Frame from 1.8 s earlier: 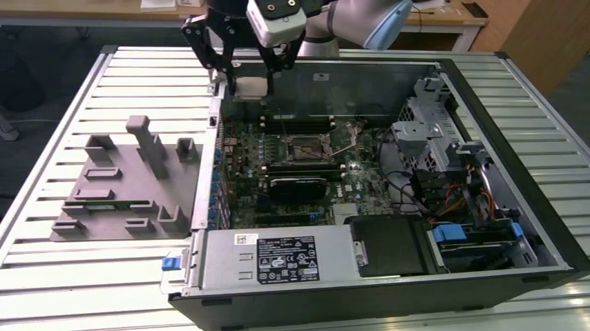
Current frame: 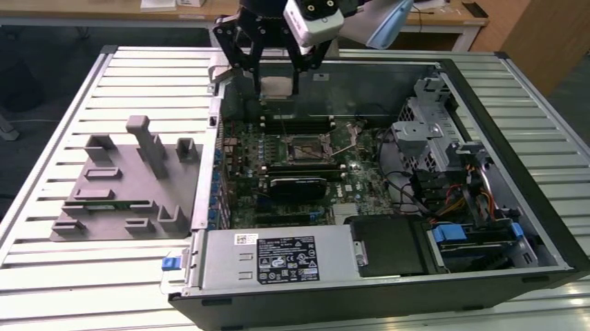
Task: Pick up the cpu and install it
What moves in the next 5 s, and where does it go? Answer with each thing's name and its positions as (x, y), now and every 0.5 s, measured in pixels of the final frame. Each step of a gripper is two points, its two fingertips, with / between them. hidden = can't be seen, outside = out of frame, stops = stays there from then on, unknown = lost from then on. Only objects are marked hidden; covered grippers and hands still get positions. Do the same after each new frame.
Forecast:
silver square CPU: (276, 87) (284, 87) (289, 87) (295, 87) (301, 87) (303, 88) (304, 89) (306, 90) (306, 93) (306, 97) (306, 100)
gripper: (294, 96)/(263, 96) (300, 96)/(269, 96) (306, 96)/(276, 96) (312, 96)/(281, 96) (318, 96)/(287, 96) (321, 96)/(291, 96) (321, 96)/(291, 96) (321, 99)/(291, 98) (321, 102)/(291, 102) (321, 106)/(291, 106) (320, 109)/(291, 109)

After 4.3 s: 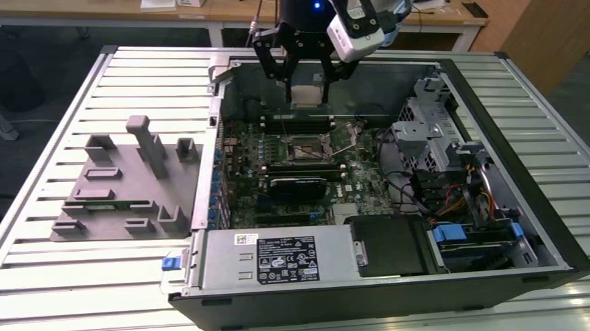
silver square CPU: (306, 96) (306, 99) (306, 103) (306, 106) (306, 110) (305, 114) (305, 118) (305, 121) (304, 125) (304, 129) (304, 132)
gripper: (321, 104)/(291, 104) (321, 108)/(291, 107) (320, 111)/(291, 111) (320, 114)/(291, 114) (319, 117)/(291, 117) (319, 121)/(291, 121) (318, 125)/(291, 125) (318, 129)/(290, 129) (317, 133)/(290, 133) (317, 136)/(290, 136) (316, 139)/(290, 139)

